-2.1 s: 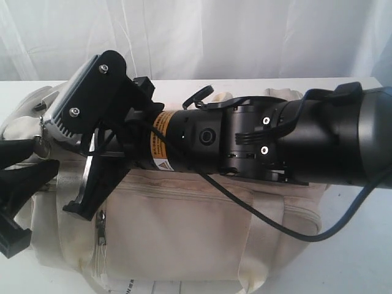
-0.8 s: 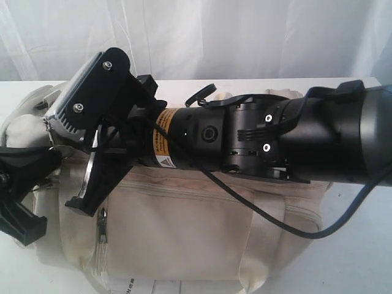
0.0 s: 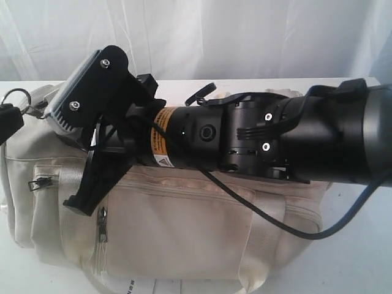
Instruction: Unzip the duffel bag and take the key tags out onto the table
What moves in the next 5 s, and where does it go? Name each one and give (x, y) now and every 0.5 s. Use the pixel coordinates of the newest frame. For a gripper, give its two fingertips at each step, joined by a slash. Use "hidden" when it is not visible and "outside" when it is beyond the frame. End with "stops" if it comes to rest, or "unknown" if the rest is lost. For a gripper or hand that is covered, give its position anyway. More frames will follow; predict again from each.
robot's left gripper: (37, 85)/(40, 87) (35, 55)/(39, 55) (41, 39)/(45, 39) (84, 29)/(88, 29) (82, 31)/(86, 31) outside outside outside outside outside outside
robot's right gripper: (63, 133)/(64, 130) (57, 135)/(59, 133) (57, 139)/(58, 136) (58, 140)/(59, 138) (59, 140)/(61, 137) (51, 145)/(52, 143) (48, 148)/(53, 138) (71, 117)/(103, 77) (72, 184)/(102, 133) (65, 210)/(80, 178) (79, 196)/(86, 179)

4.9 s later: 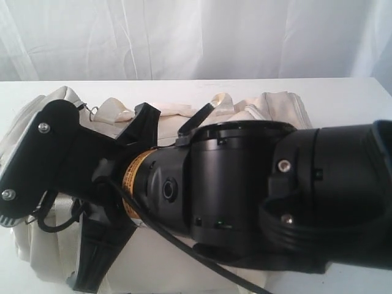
cream duffel bag: (163, 190) (163, 190) (163, 190) (163, 188) (163, 181) (163, 174) (164, 170) (164, 177) (164, 181) stops
robot's right gripper: (78, 201)/(87, 178) (87, 175)/(88, 172) (89, 166)/(90, 163) (103, 111)/(104, 109) (143, 45)/(145, 43) (169, 14)/(171, 13) (168, 19)/(180, 17) outside (107, 54)/(107, 54) (216, 59)/(216, 59) (165, 24)/(165, 24)

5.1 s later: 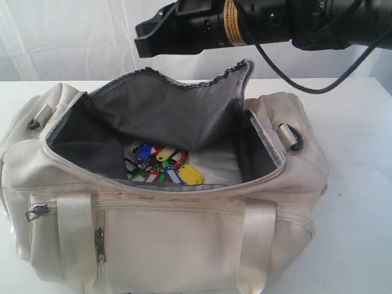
bunch of colourful key tags: (164, 164) (164, 164) (165, 165) (166, 165) (164, 164) (159, 159) (184, 73) (361, 54) (354, 111) (346, 167) (346, 191)
robot's right gripper: (138, 34)/(138, 34) (139, 142)/(157, 134) (140, 170)/(162, 163) (141, 180)/(162, 158) (144, 175)/(153, 163) (143, 123)/(144, 122) outside outside (371, 94)/(372, 93) (333, 141)/(335, 140) (332, 141)/(333, 141)

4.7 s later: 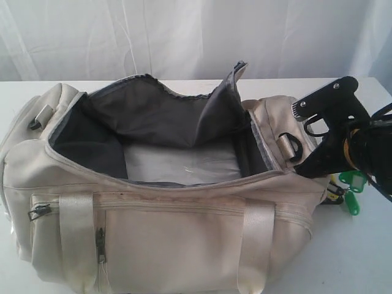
bunch of colourful key tags: (343, 190) (348, 192) (349, 195) (350, 197) stops
robot's right gripper: (330, 144)/(332, 143) (345, 134)/(346, 133) (331, 138)/(348, 130) (336, 116)/(380, 104) outside outside outside stops

